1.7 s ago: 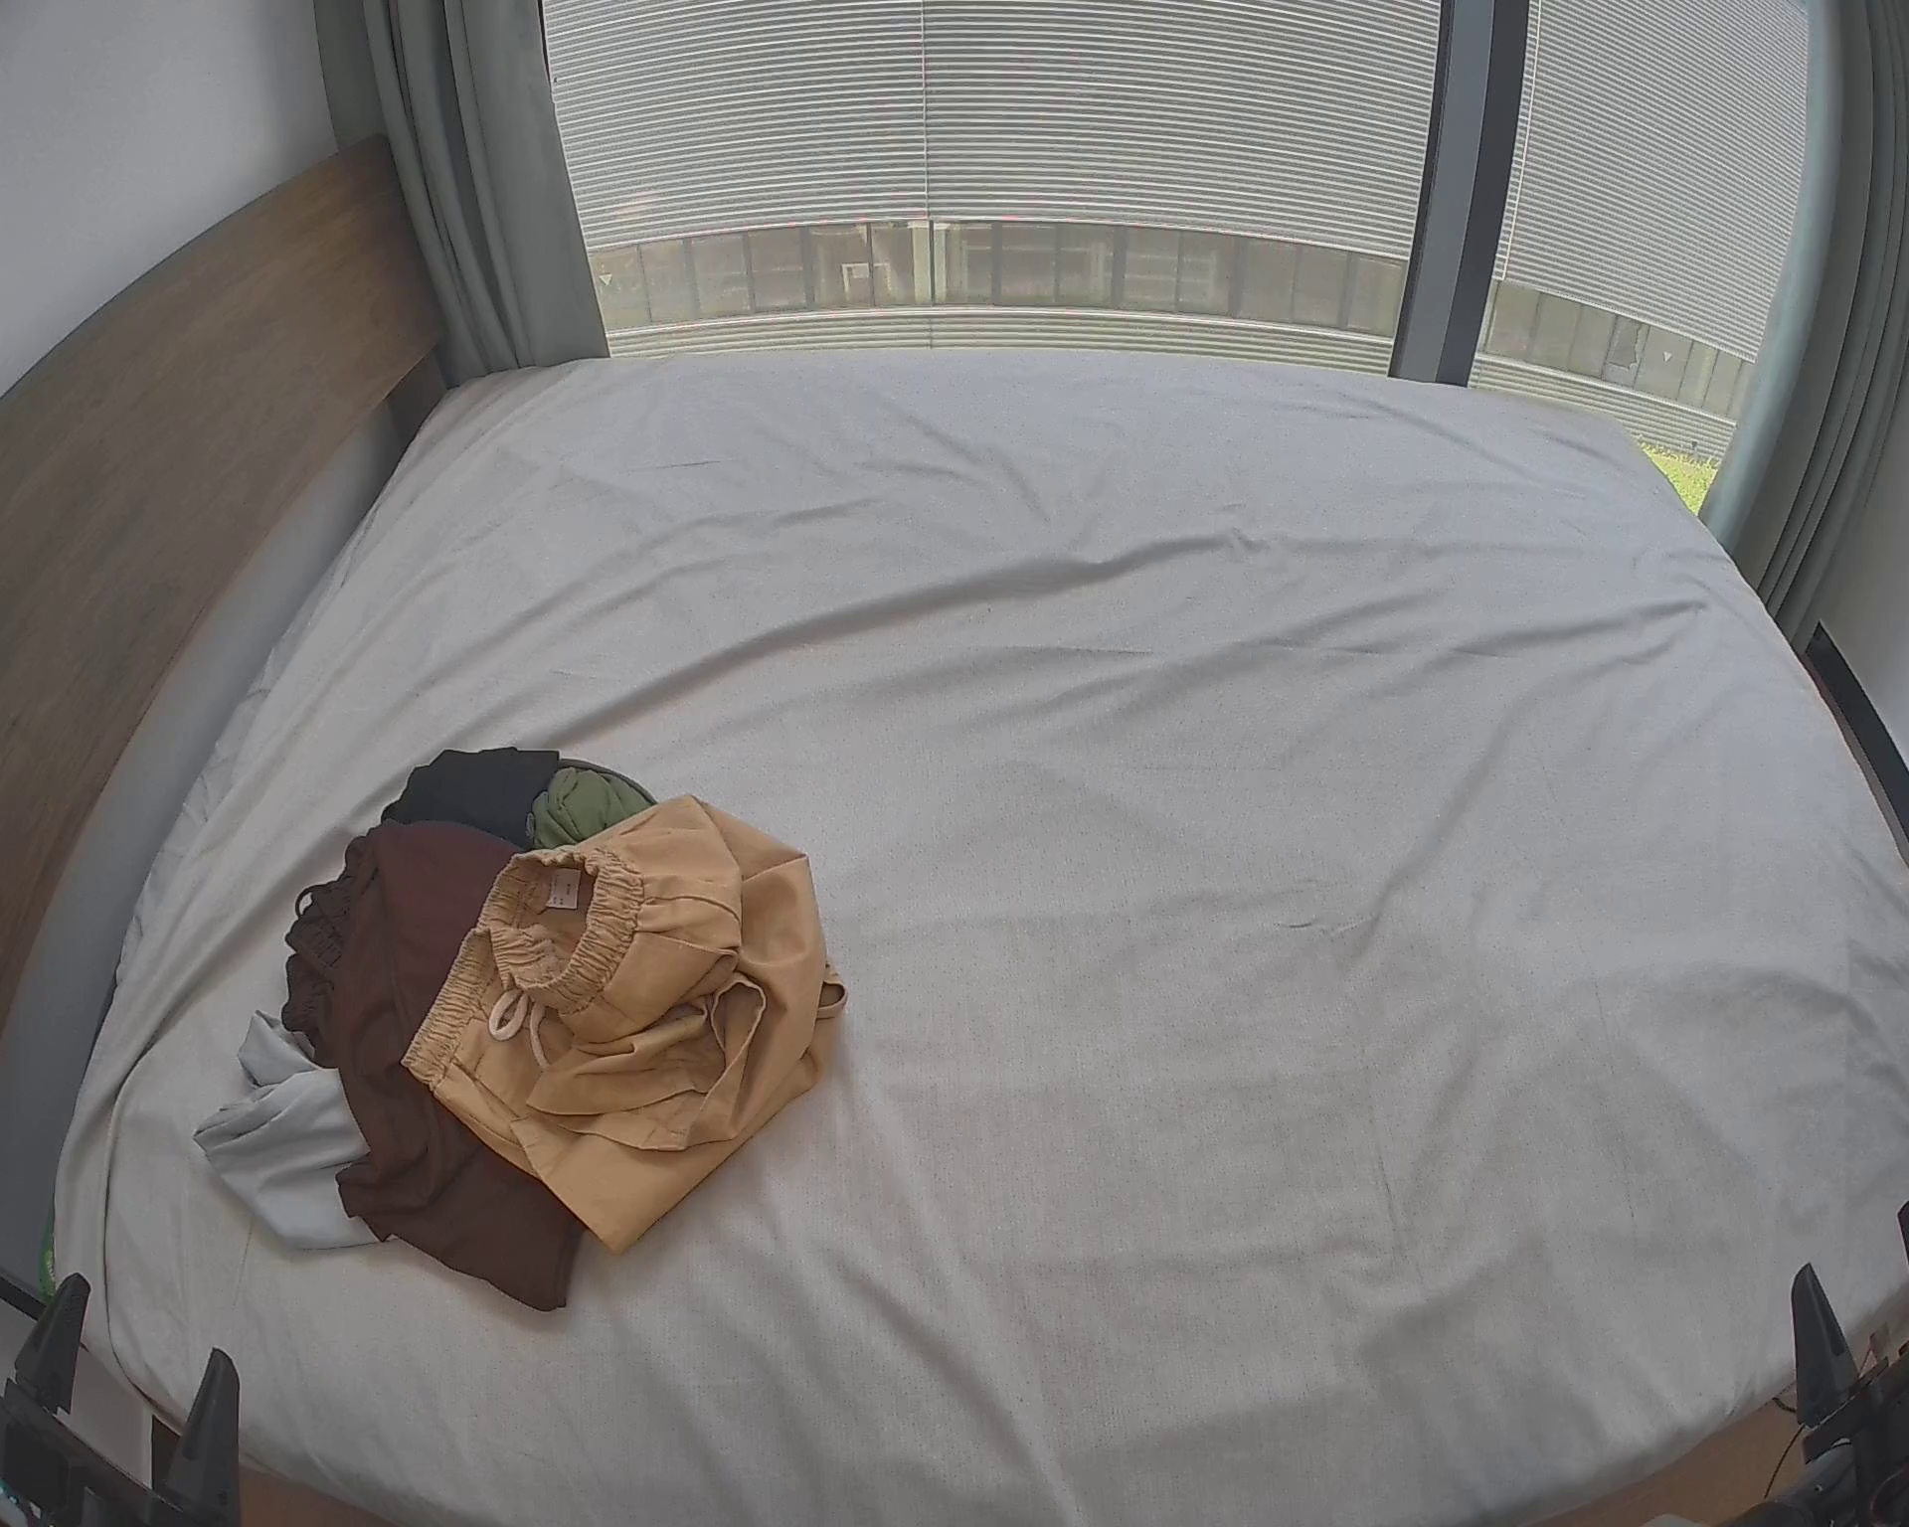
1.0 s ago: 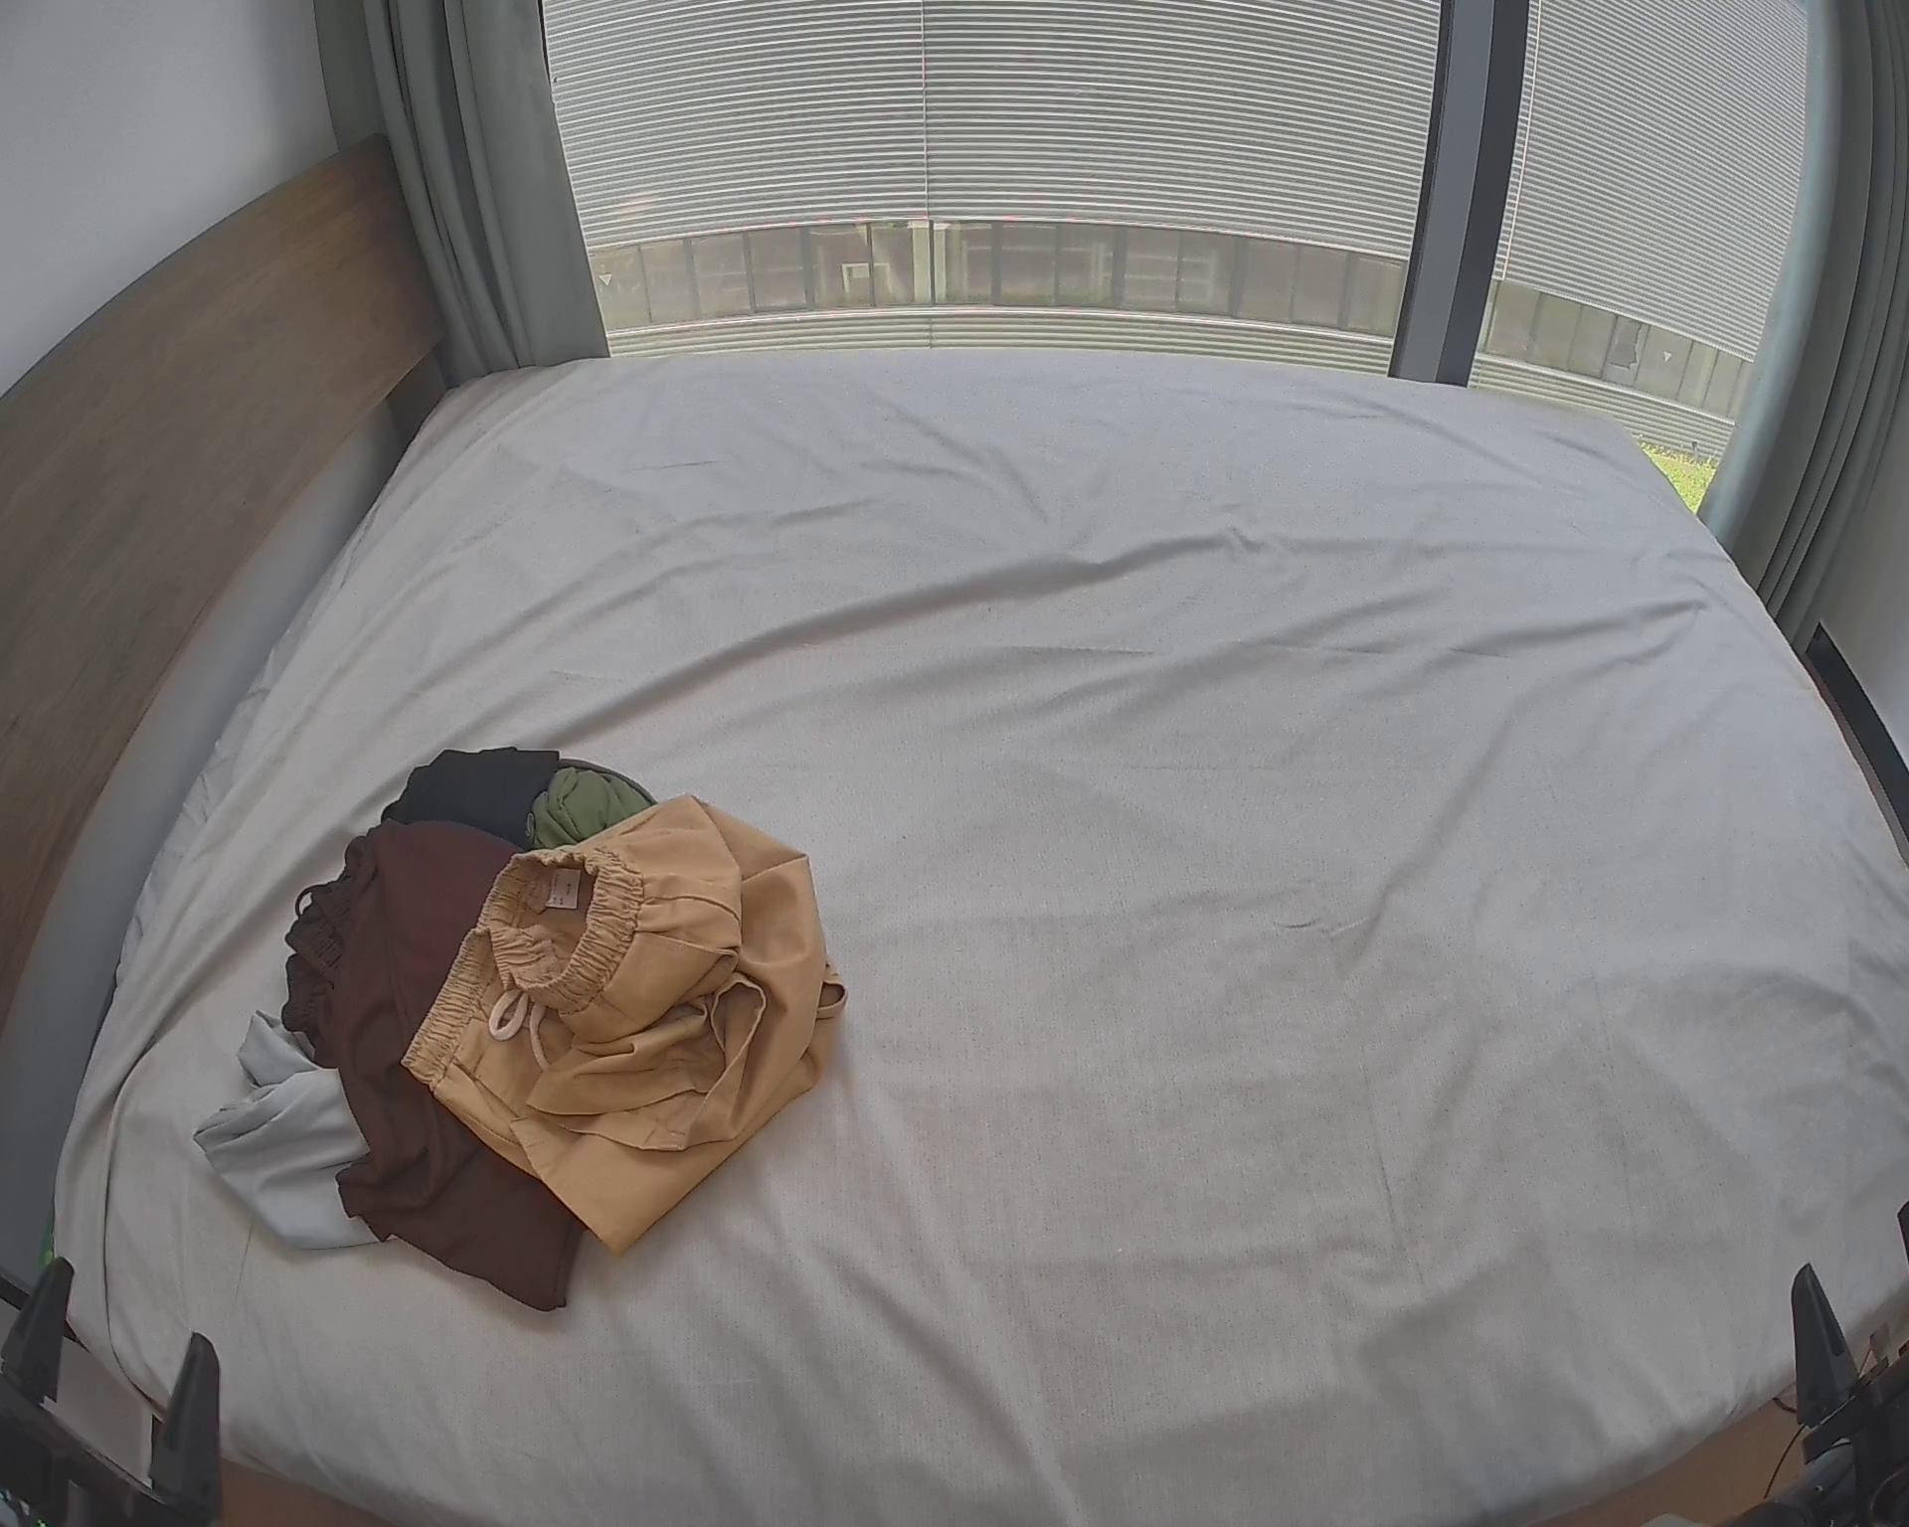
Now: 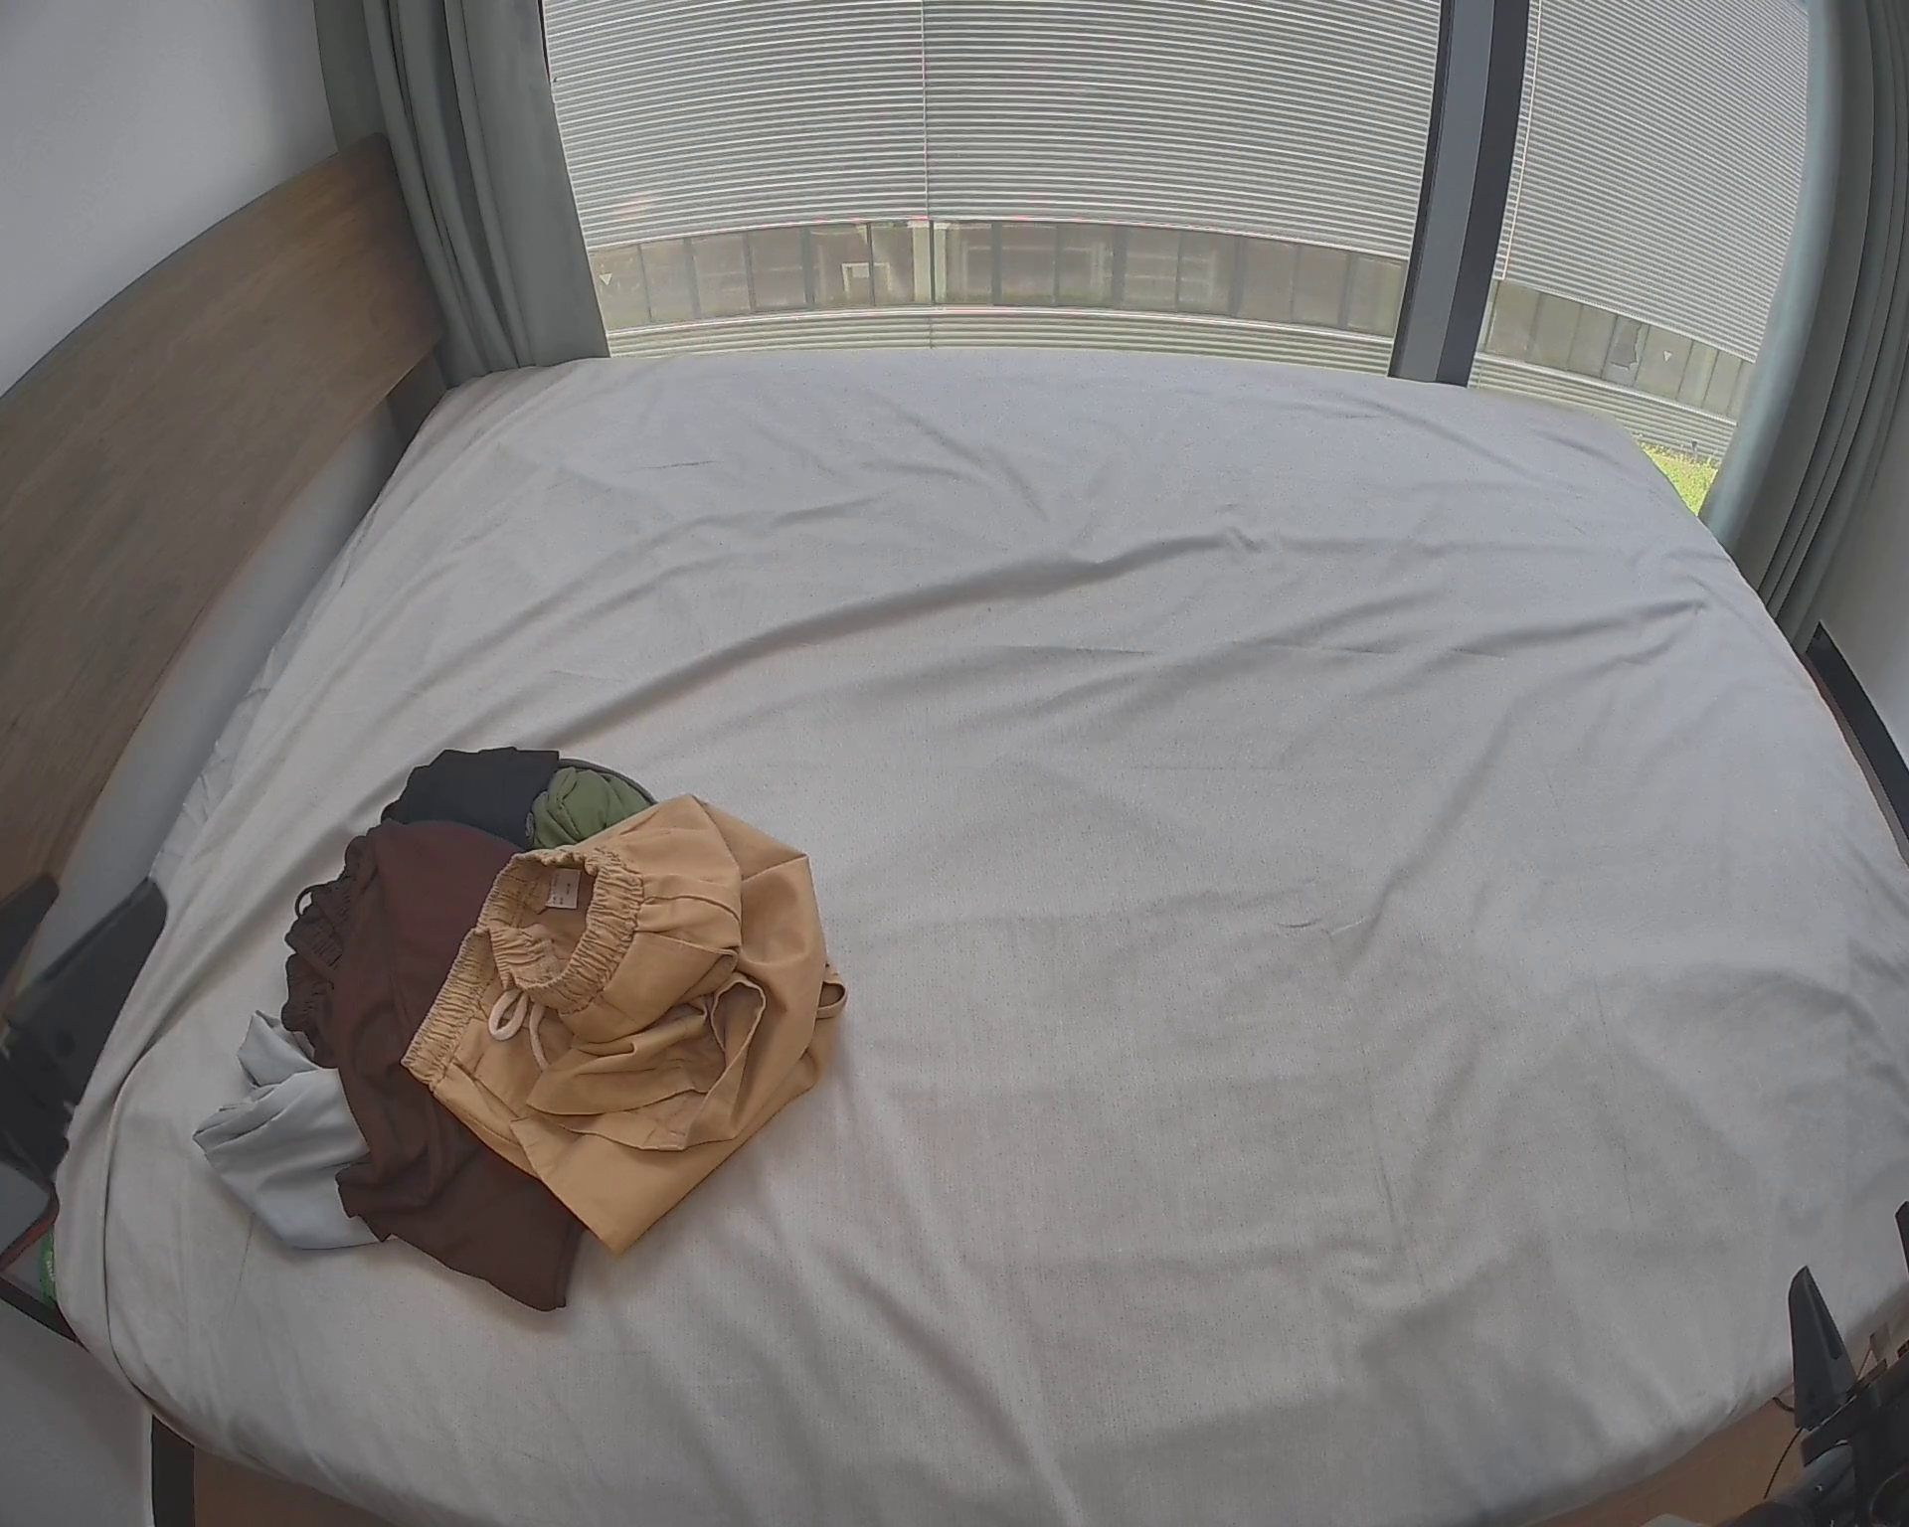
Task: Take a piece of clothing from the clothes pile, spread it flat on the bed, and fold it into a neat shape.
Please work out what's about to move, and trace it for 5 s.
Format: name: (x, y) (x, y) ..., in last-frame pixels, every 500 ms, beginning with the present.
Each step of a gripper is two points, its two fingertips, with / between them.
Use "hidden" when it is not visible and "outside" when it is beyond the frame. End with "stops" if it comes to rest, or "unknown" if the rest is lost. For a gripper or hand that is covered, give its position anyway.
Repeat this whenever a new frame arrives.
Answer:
robot's left gripper: (46, 879)/(143, 894) (145, 783)/(261, 784) (219, 712)/(349, 696) (322, 755)/(455, 722) (399, 816)/(523, 786) (455, 852)/(574, 822) (503, 876)/(620, 849) (556, 903)/(671, 879) (612, 916)/(727, 896) (650, 919)/(709, 909) (669, 899)/(675, 898)

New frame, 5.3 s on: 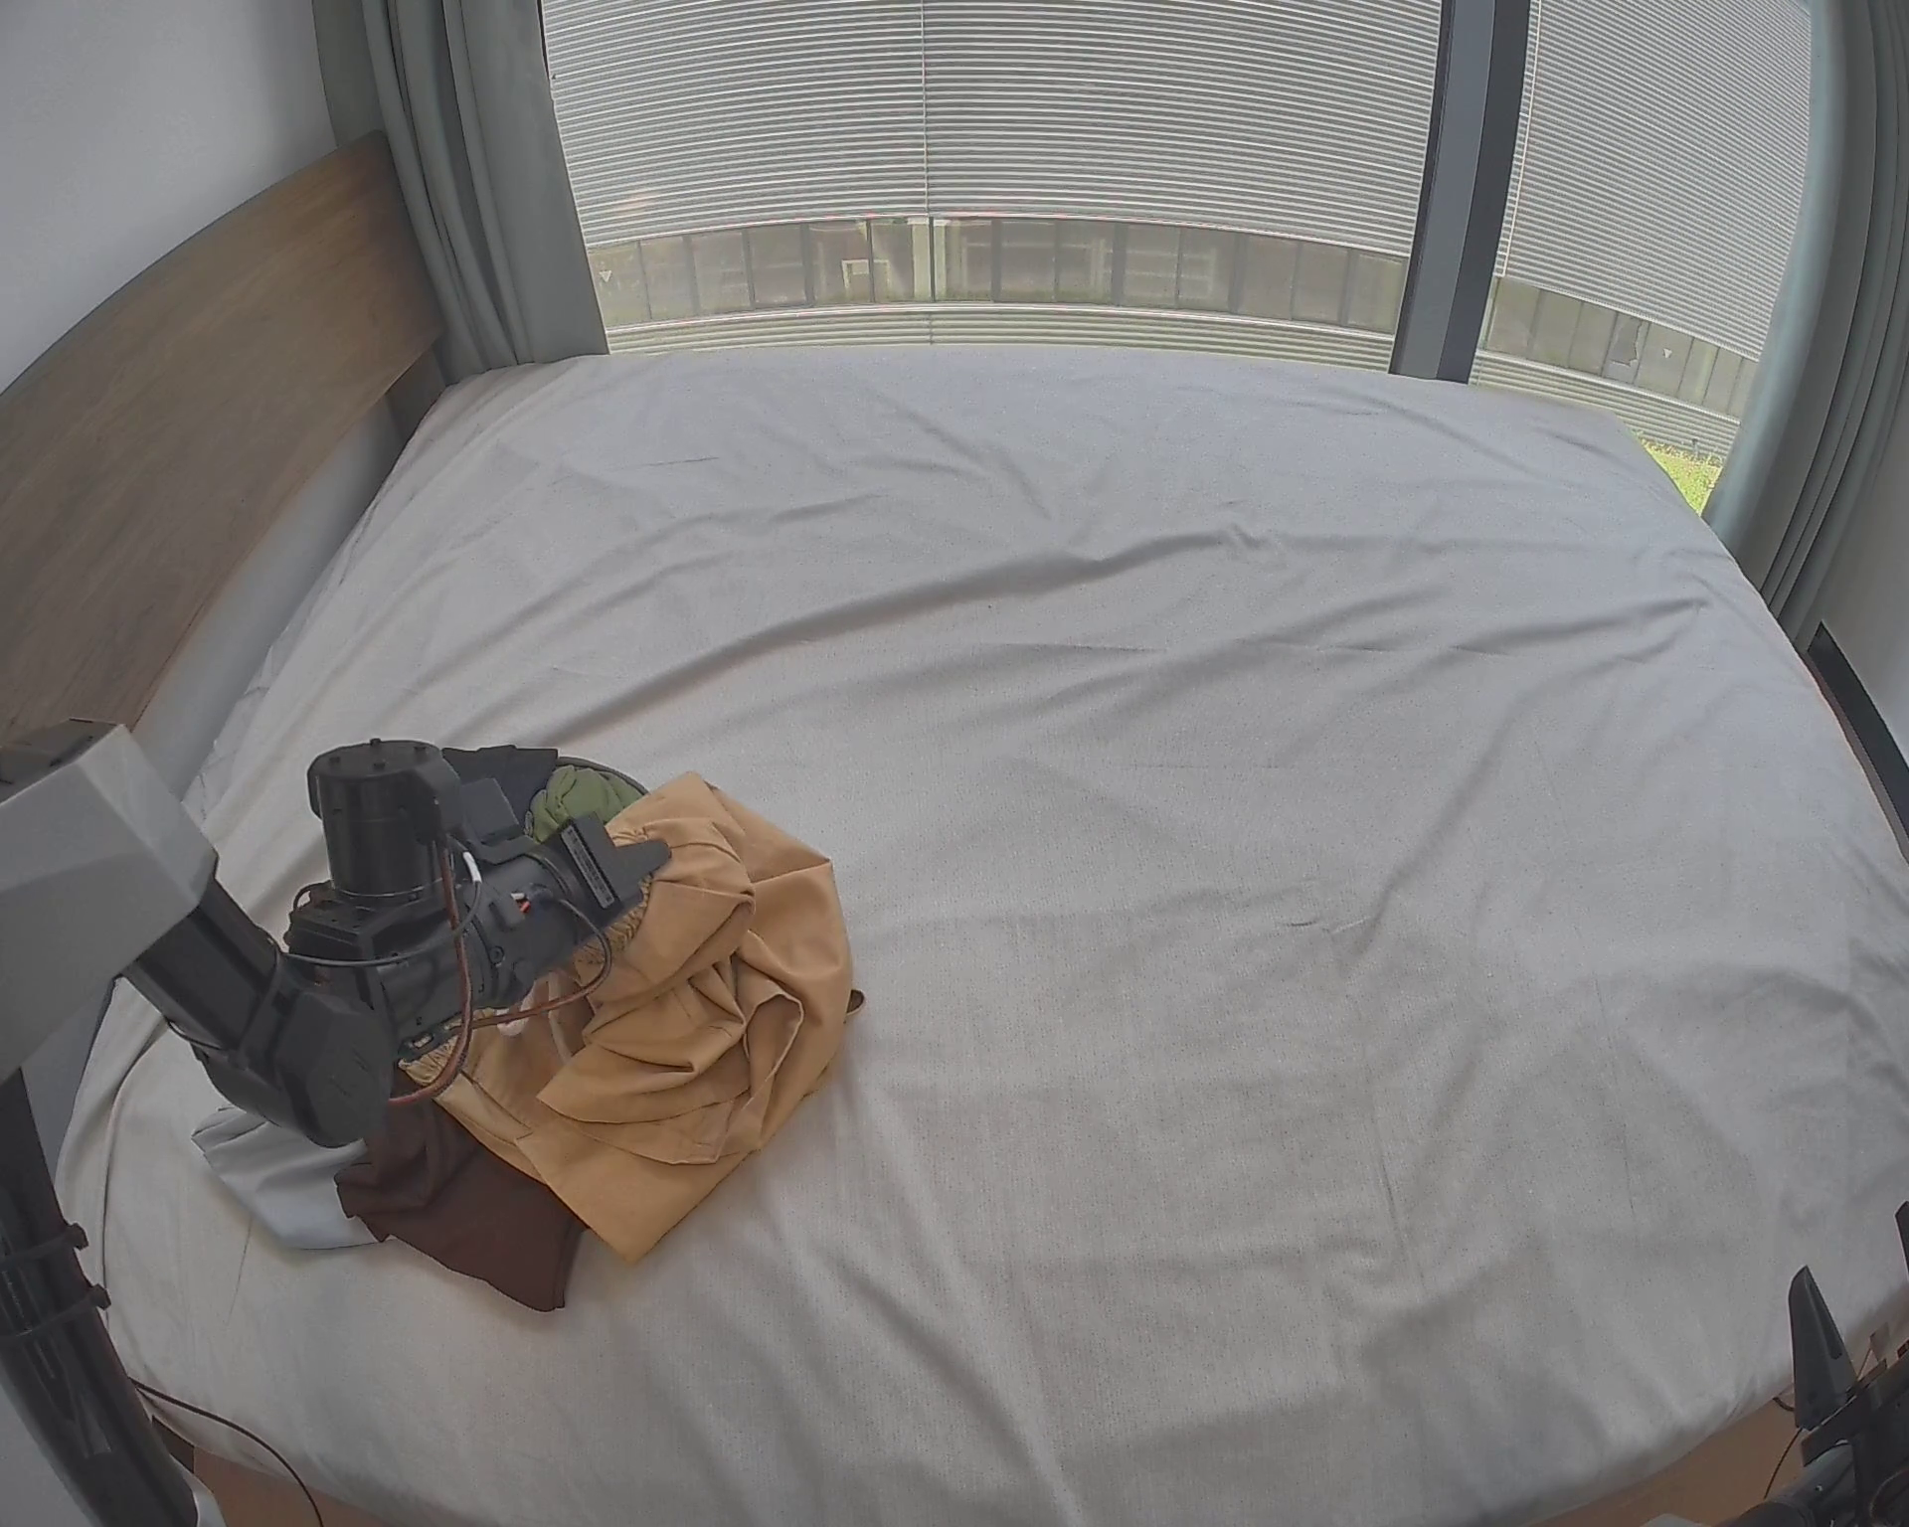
tan drawstring shorts: (644, 1005) (659, 1002) (683, 987) (718, 975) (819, 996) (932, 1024) (1024, 1044) (1111, 1052) (1240, 1034) (1315, 1018) (1181, 1009)
robot's left gripper: (660, 853)/(665, 849) (631, 787)/(635, 781) (676, 729)/(678, 721) (700, 687)/(700, 677) (828, 686)/(828, 674) (1013, 635)/(1014, 621) (1192, 640)/(1195, 626) (1338, 650)/(1341, 637) (1530, 611)/(1533, 597) (1440, 525)/(1442, 512) (1132, 628)/(1135, 618)

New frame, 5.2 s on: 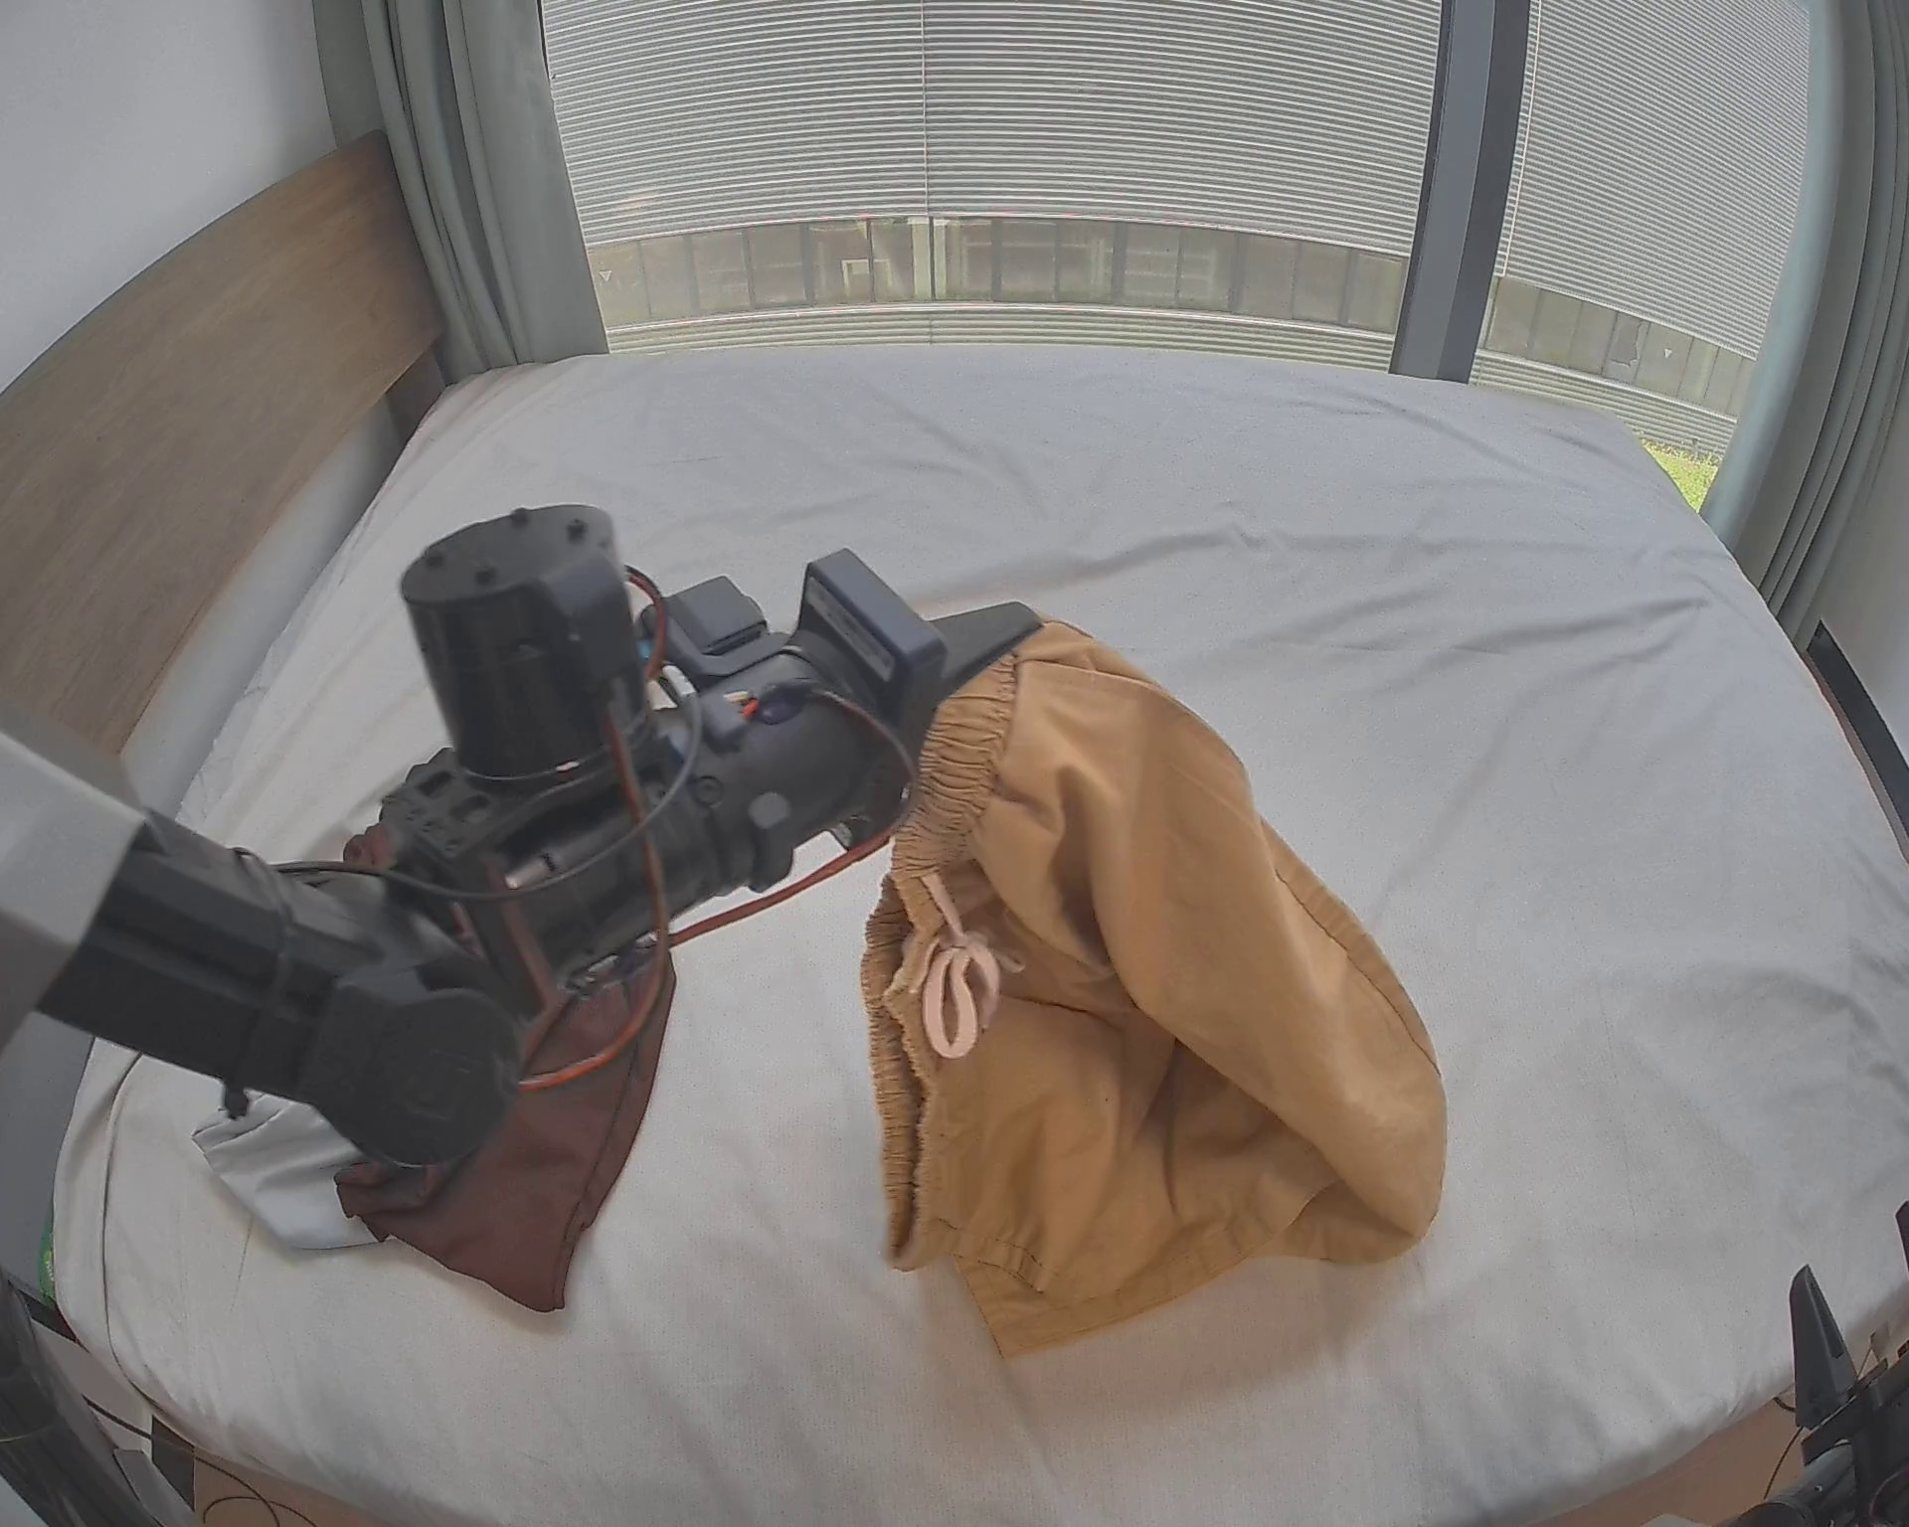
tan drawstring shorts: (1127, 1005) (1013, 1008) (960, 1044) (954, 1050) (949, 1056) (946, 1051) stops
robot's left gripper: (1027, 624)/(1031, 615) (833, 682)/(836, 673) (740, 780)/(744, 777) (677, 832)/(683, 830) (672, 820)/(677, 818) (675, 806)/(680, 804) (684, 788)/(690, 786) (689, 783)/(695, 781) (691, 788)/(697, 786) (687, 792)/(692, 790) (665, 791)/(671, 789)
robot's right gripper: (1811, 1261)/(1907, 1202) (1810, 1262)/(1906, 1202) (1810, 1262)/(1906, 1203) (1810, 1262)/(1906, 1203) (1819, 1253)/outside outside outside (1722, 694)/(1785, 727) (1534, 789)/(1617, 820) (1459, 897)/(1538, 930) (1410, 992)/(1489, 1023)

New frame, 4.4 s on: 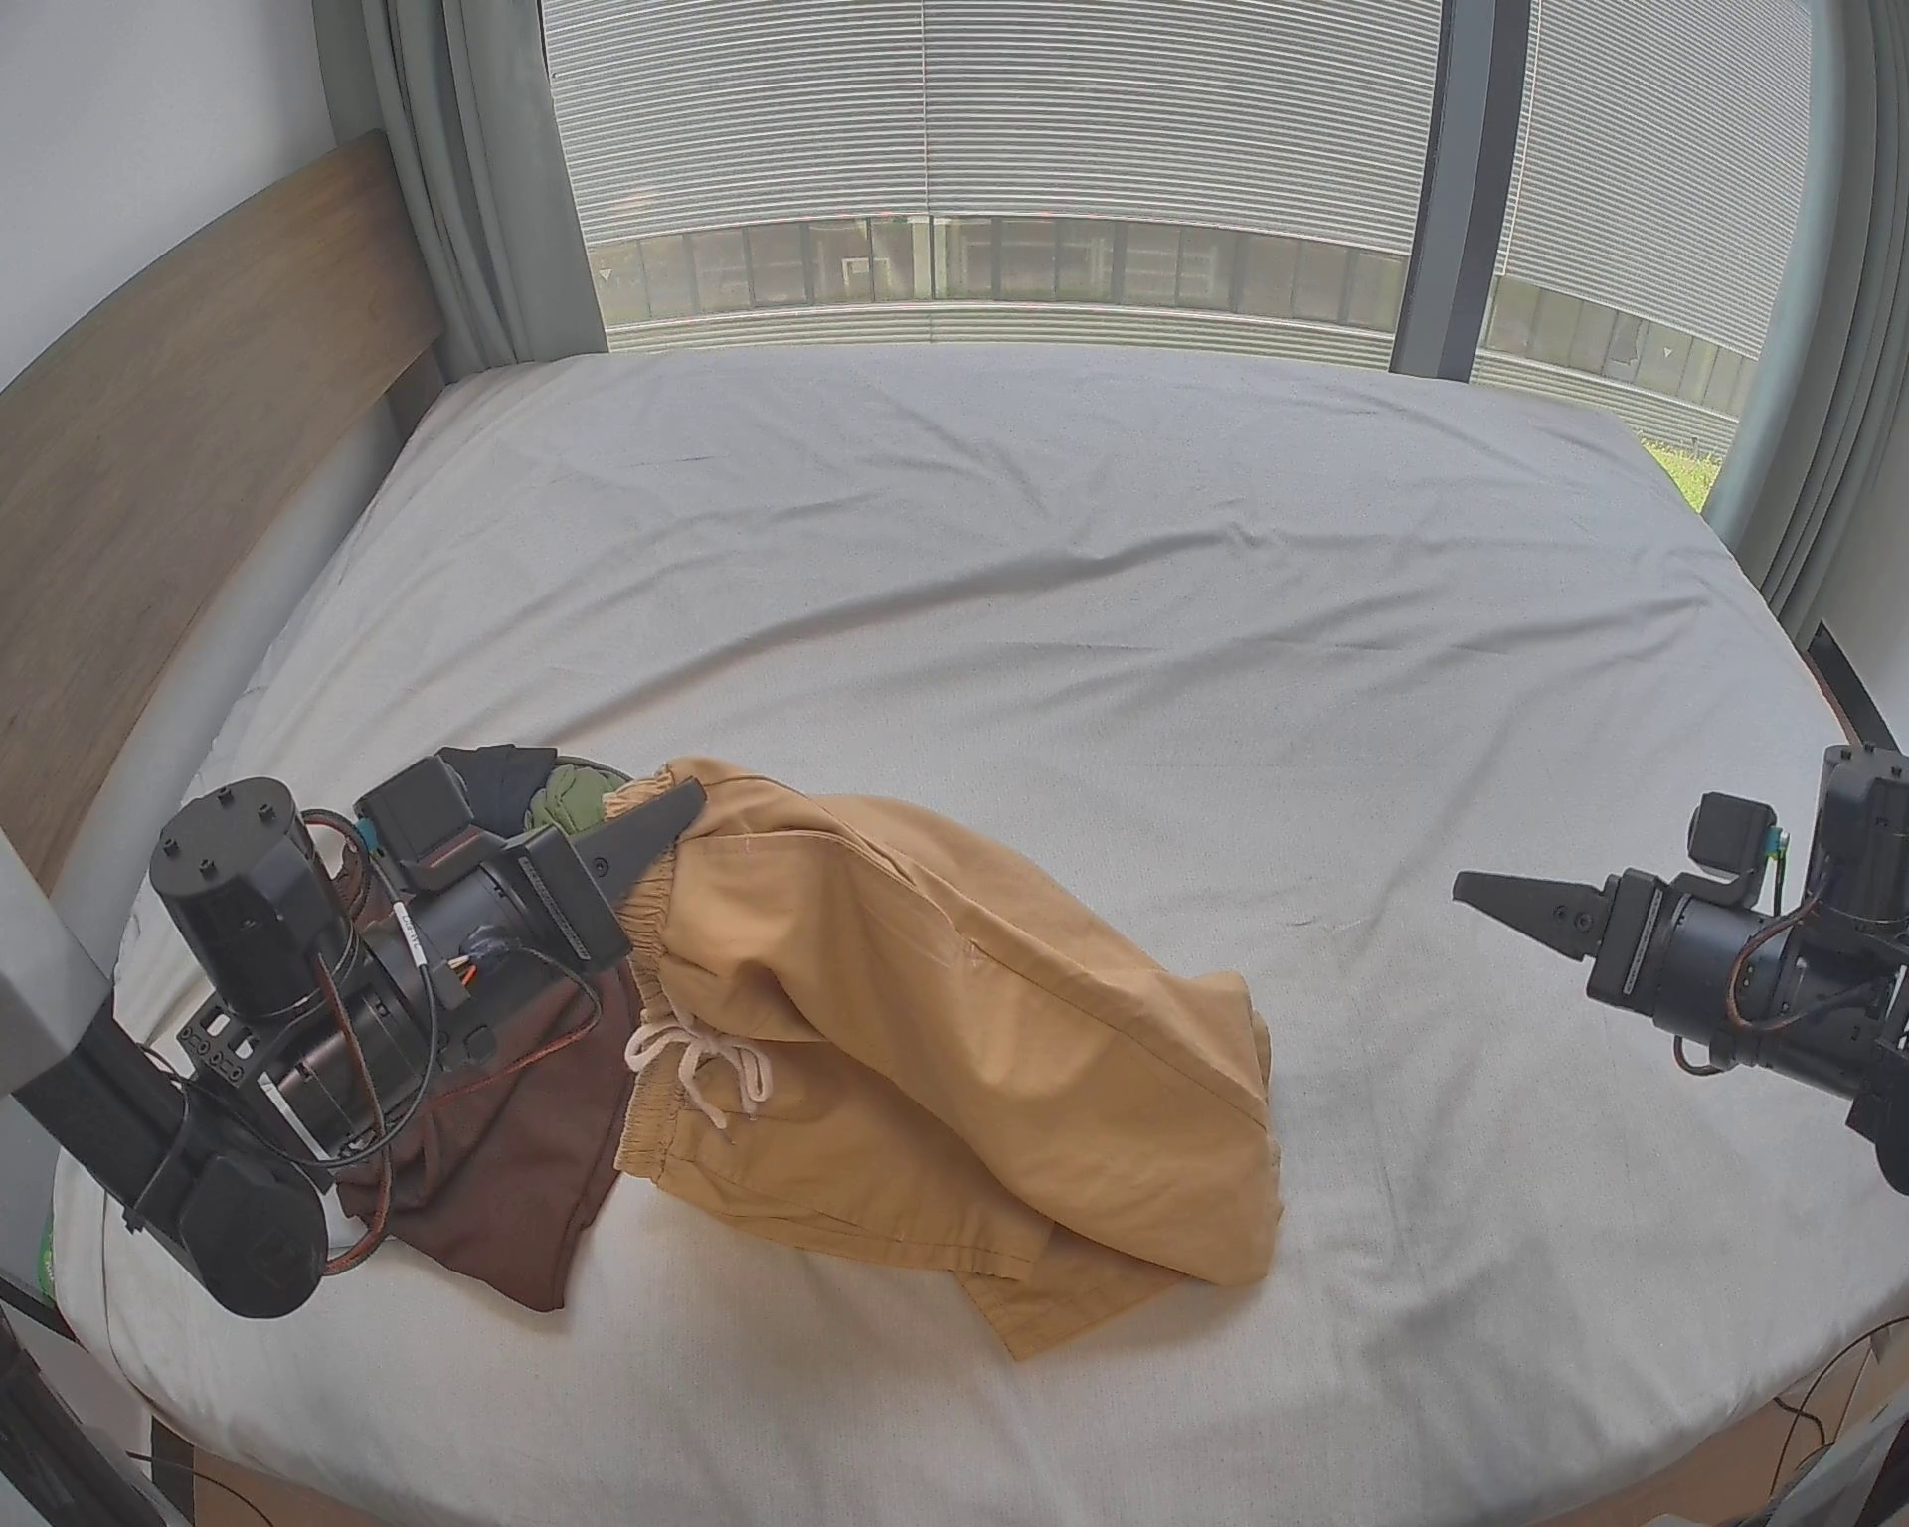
robot's left gripper: (688, 790)/(694, 789) (670, 791)/(675, 789) (652, 788)/(657, 786) (635, 776)/(641, 774) (639, 780)/(645, 778) (641, 785)/(646, 782) (641, 793)/(646, 791) (638, 788)/(643, 786) (629, 791)/(634, 788) (631, 801)/(636, 798) (618, 806)/(622, 804)
robot's right gripper: (1466, 871)/(1547, 905) (1423, 981)/(1502, 1012) (1326, 1031)/(1402, 1069) (1225, 1092)/(1291, 1149) (1204, 1091)/(1262, 1154) (1184, 1083)/(1235, 1155) (1204, 1086)/(1249, 1159) (1208, 1096)/(1257, 1166) (1173, 1118)/(1225, 1184) (1172, 1144)/(1208, 1187) (1206, 1154)/(1208, 1157)

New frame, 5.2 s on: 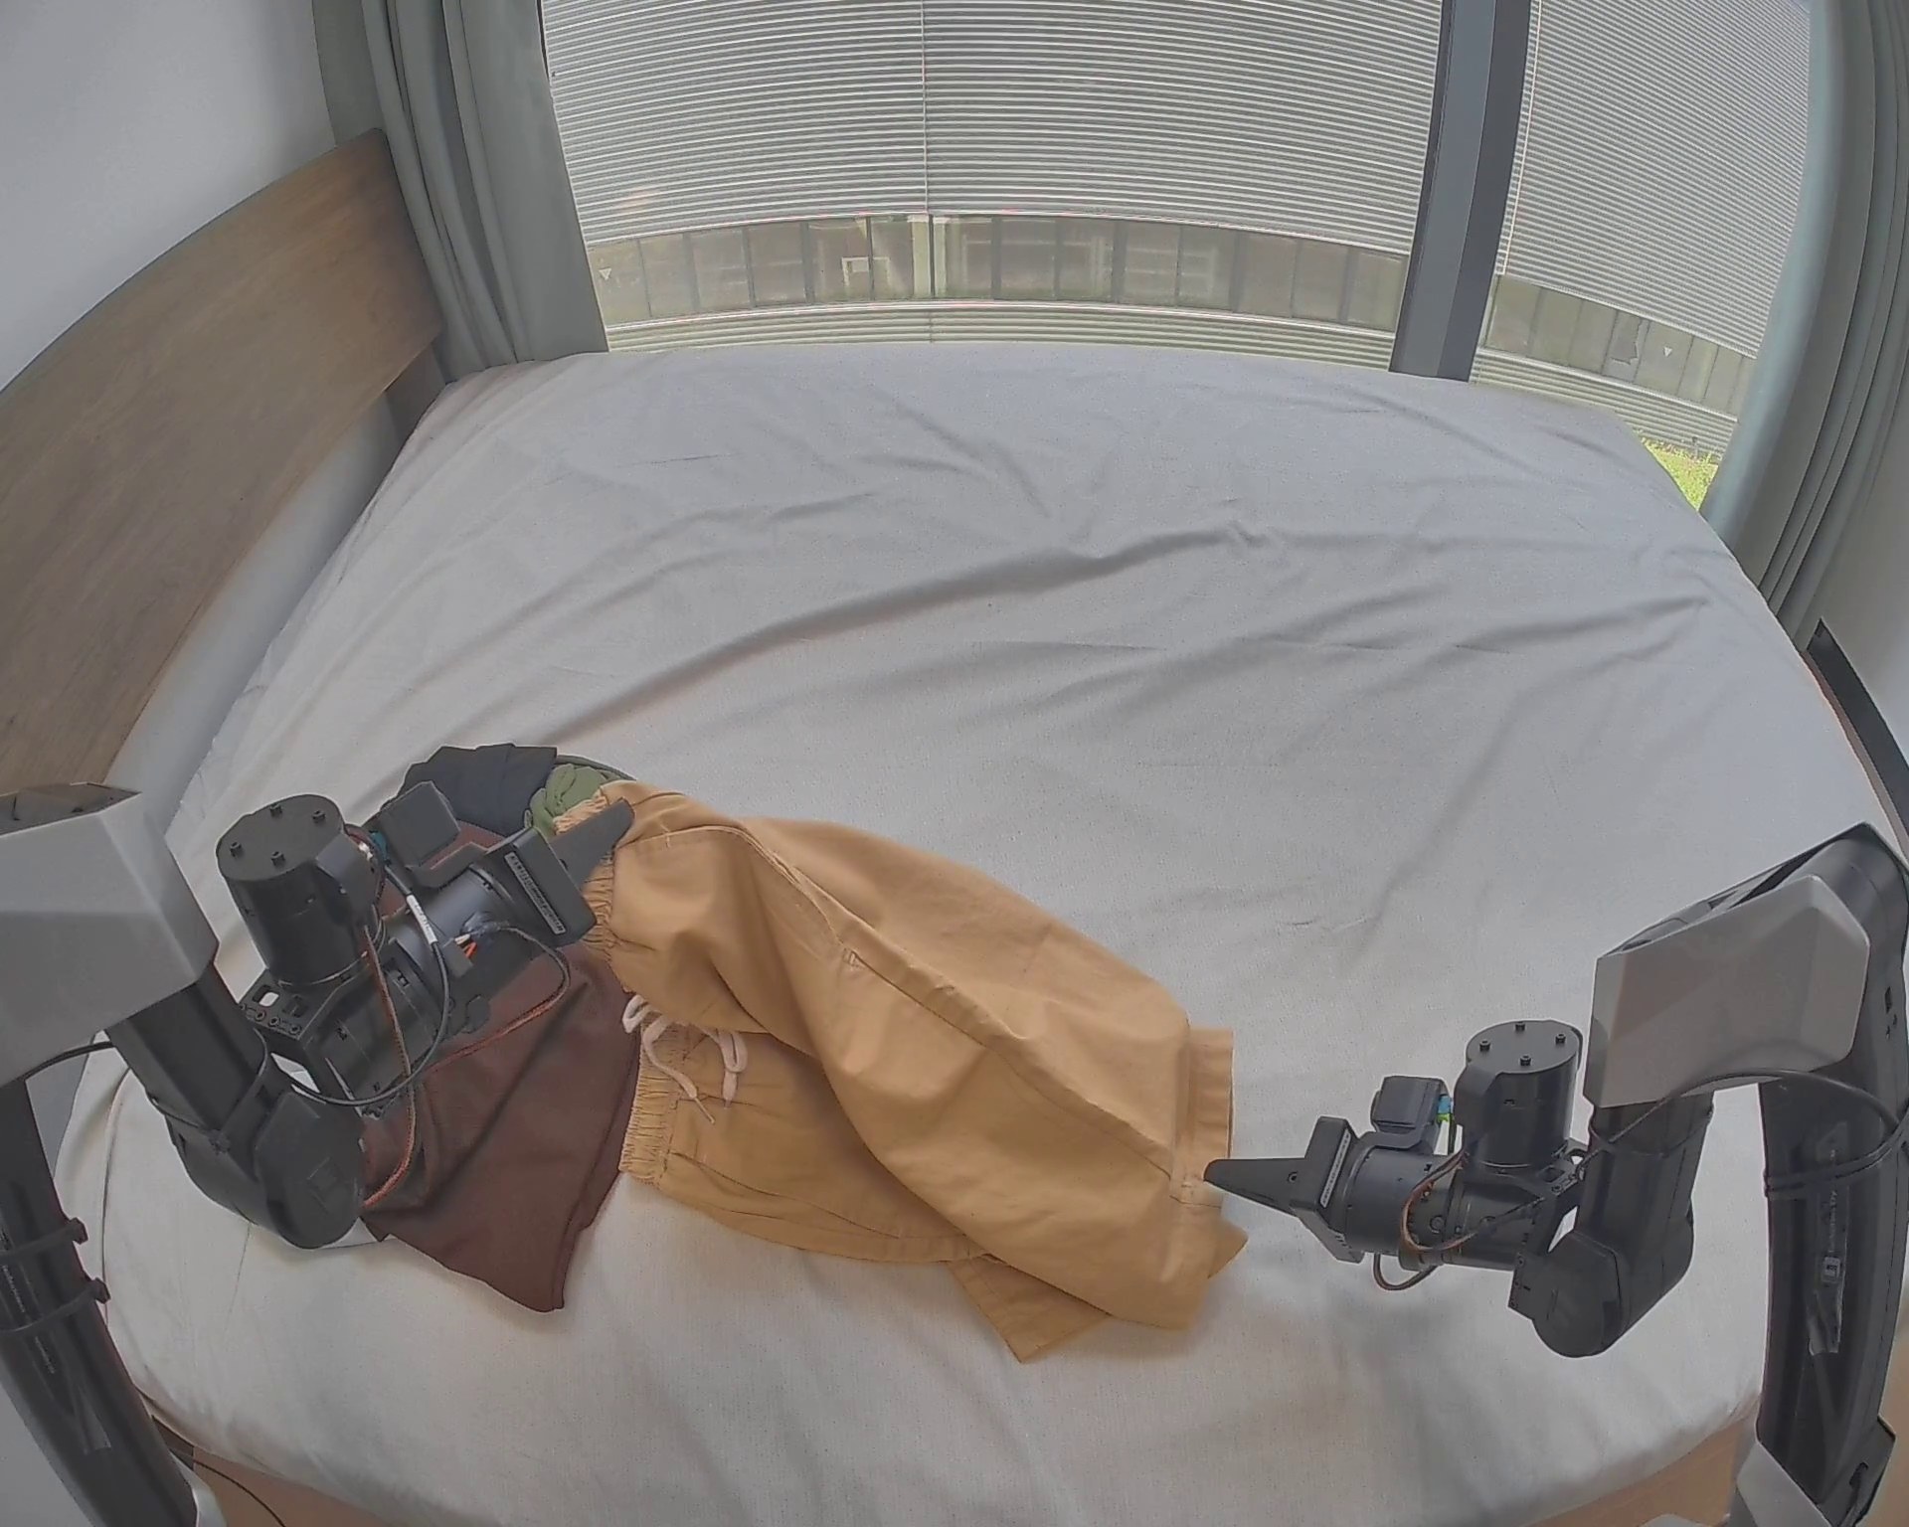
robot's left gripper: (619, 810)/(624, 808) (622, 817)/(627, 815) (623, 817)/(628, 814) (628, 824)/(633, 822) (644, 857)/(649, 855) (664, 887)/(669, 885) stops
robot's right gripper: (1212, 1160)/(1214, 1162) (1172, 1149)/(1243, 1194) (1199, 1164)/(1204, 1167) (1213, 1139)/(1216, 1142) (1274, 1060)/(1276, 1064) (1286, 1062)/(1287, 1065) (1236, 1134)/(1286, 1174) (1187, 1158)/(1247, 1194) (1147, 1170)/(1209, 1201) (1124, 1135)/(1185, 1163) (1118, 1139)/(1161, 1156)

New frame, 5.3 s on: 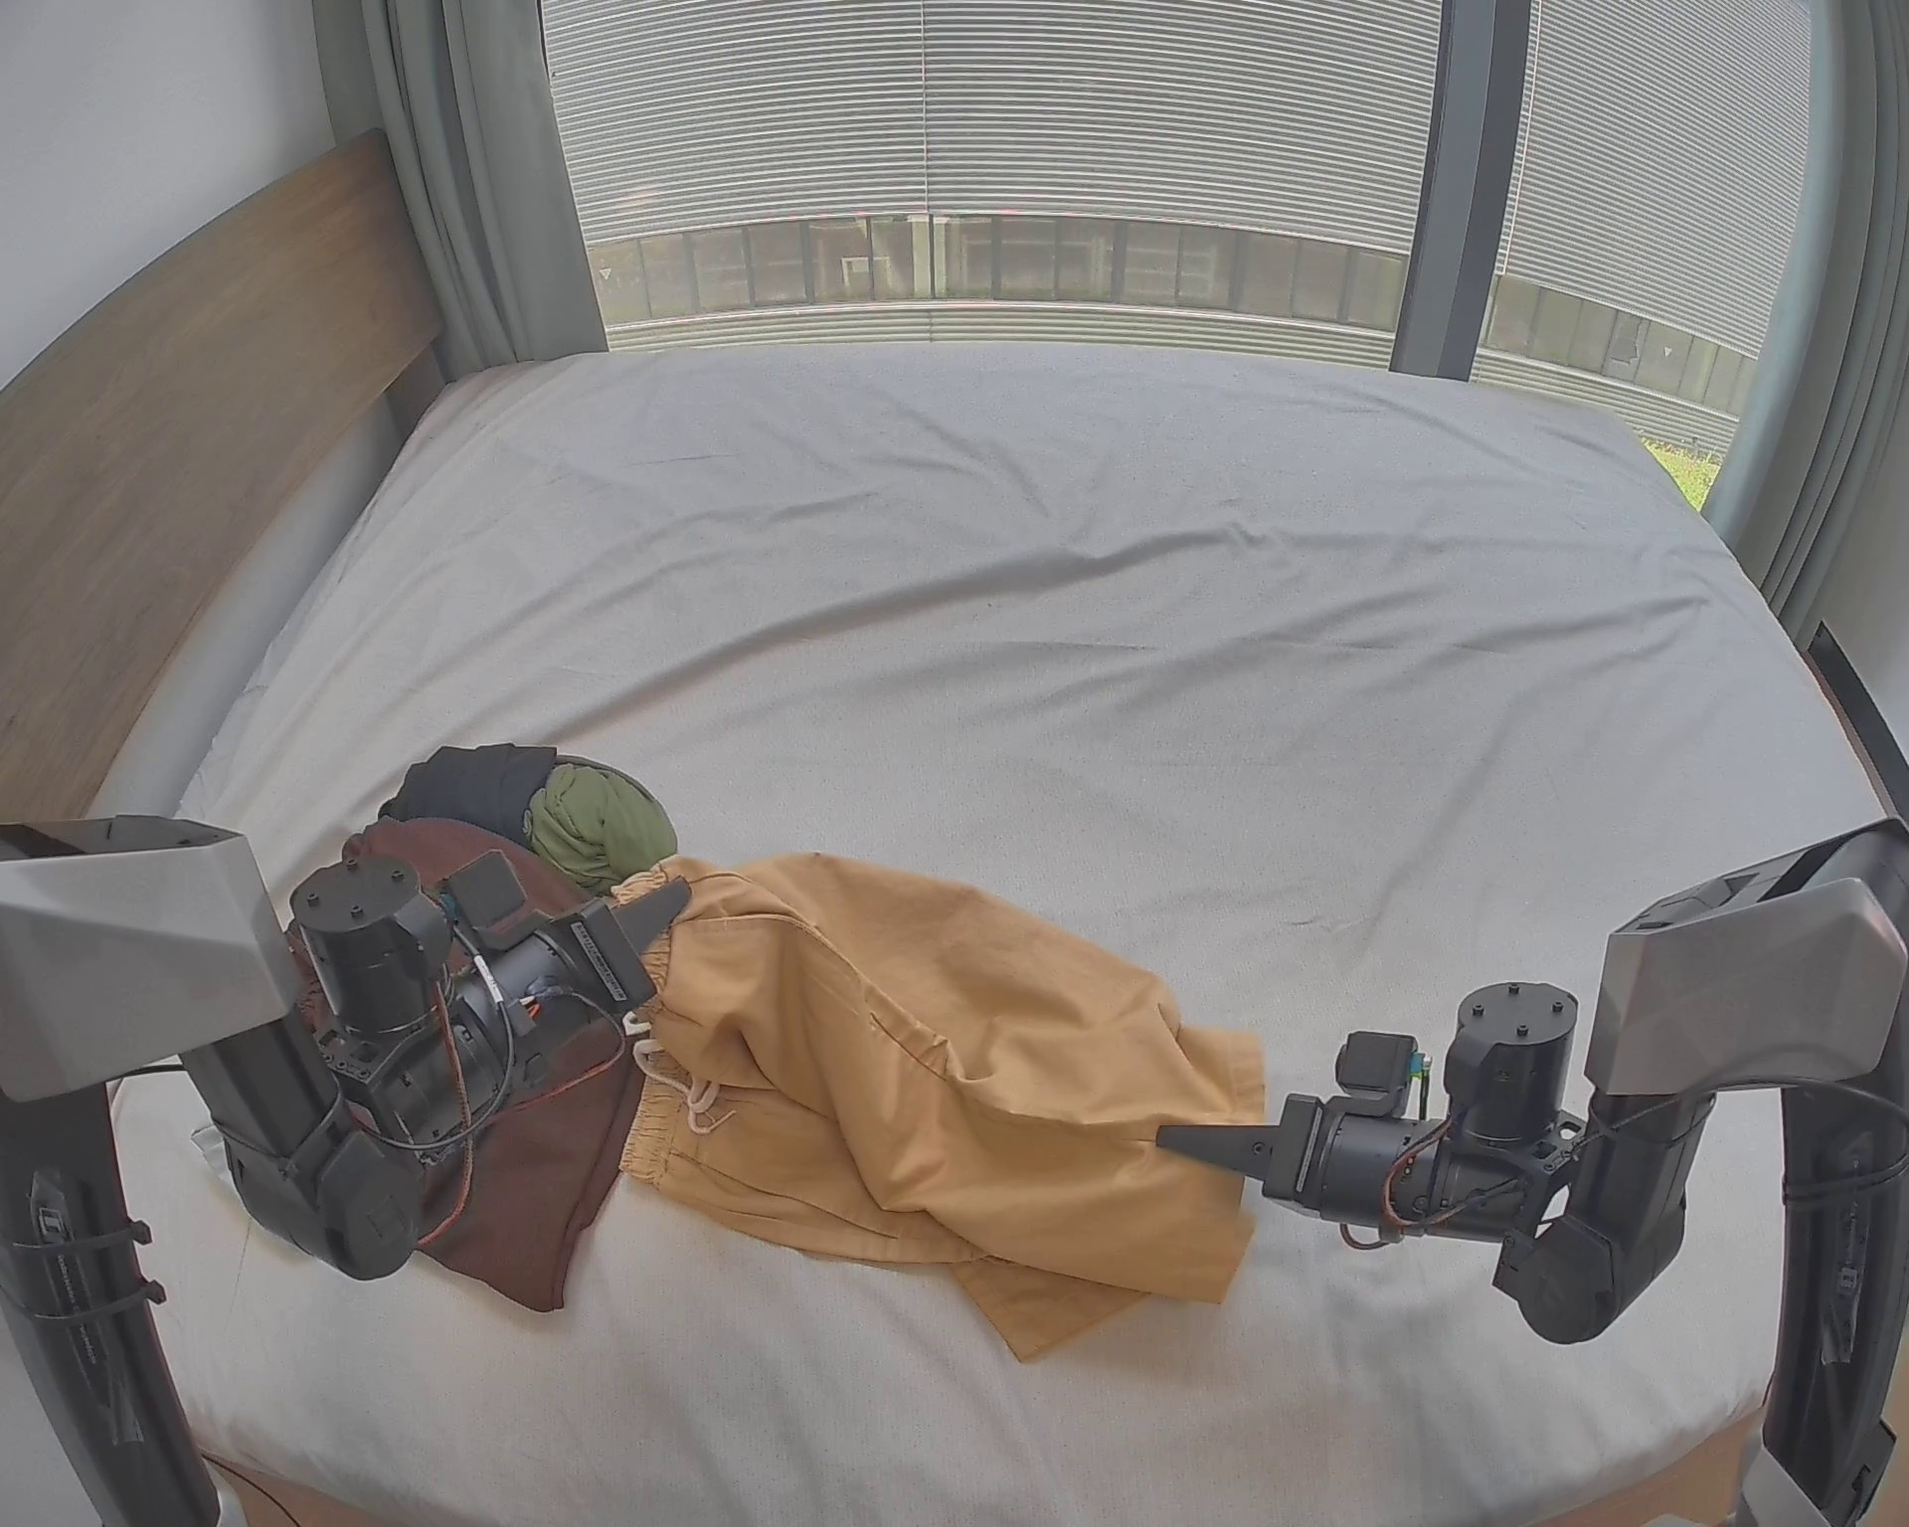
tan drawstring shorts: (934, 1080) (940, 1065) (960, 1035) (969, 1011) (981, 978) (996, 957) (1008, 939) (1007, 933) (1006, 926) (991, 916) (978, 921)
robot's left gripper: (677, 887)/(682, 886) (671, 847)/(675, 845) (667, 806)/(672, 804) (665, 767)/(670, 765) (654, 734)/(659, 731) (637, 720)/(641, 717) (613, 722)/(617, 720) (614, 729)/(618, 727) (615, 725)/(620, 722) (622, 677)/(626, 674) (640, 678)/(645, 674)
robot's right gripper: (1161, 1127)/(1164, 1129) (1233, 1035)/(1235, 1037) (1319, 949)/(1320, 951) (1361, 891)/(1362, 893) (1438, 801)/(1438, 804) (1499, 742)/(1499, 745) (1526, 715)/(1526, 718) (1542, 704)/(1542, 707) (1533, 710)/(1532, 713) (1475, 682)/(1476, 685) (1417, 679)/(1418, 682)

